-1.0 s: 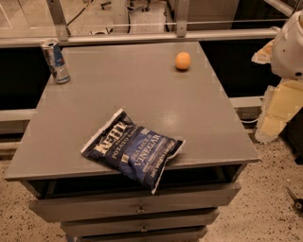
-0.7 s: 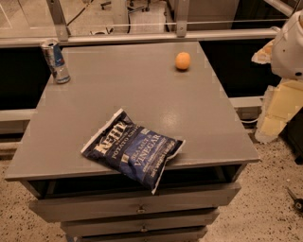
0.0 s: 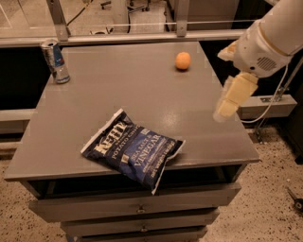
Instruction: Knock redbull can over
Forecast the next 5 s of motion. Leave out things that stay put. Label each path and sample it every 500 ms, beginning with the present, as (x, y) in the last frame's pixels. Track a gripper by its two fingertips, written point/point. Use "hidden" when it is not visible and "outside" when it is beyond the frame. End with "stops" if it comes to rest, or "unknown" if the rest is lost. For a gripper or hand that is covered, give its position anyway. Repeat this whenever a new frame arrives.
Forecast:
blue and silver Red Bull can: (55, 61) (55, 61) (55, 61) (55, 61) (55, 61) (55, 61) (55, 61) (55, 61) (55, 61) (64, 60) (77, 59)
robot gripper: (218, 119)/(219, 56) (178, 105)/(186, 51) (155, 96)/(167, 47) (138, 90)/(151, 41) (108, 80)/(121, 33) (85, 80)/(99, 37) (63, 81)/(77, 40) (52, 78)/(66, 43) (41, 66)/(56, 49) (50, 62)/(63, 48) (66, 63)/(75, 49)

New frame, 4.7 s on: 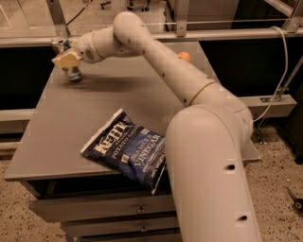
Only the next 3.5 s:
blue and silver Red Bull can: (67, 60) (82, 59) (98, 58) (108, 61) (107, 67) (103, 74) (100, 77) (99, 76)
robot gripper: (54, 61)/(65, 47) (73, 65)/(80, 50) (92, 68)/(94, 53) (106, 73)/(104, 57) (105, 80)/(103, 62) (105, 88)/(98, 64) (109, 93)/(94, 58) (111, 93)/(94, 53)

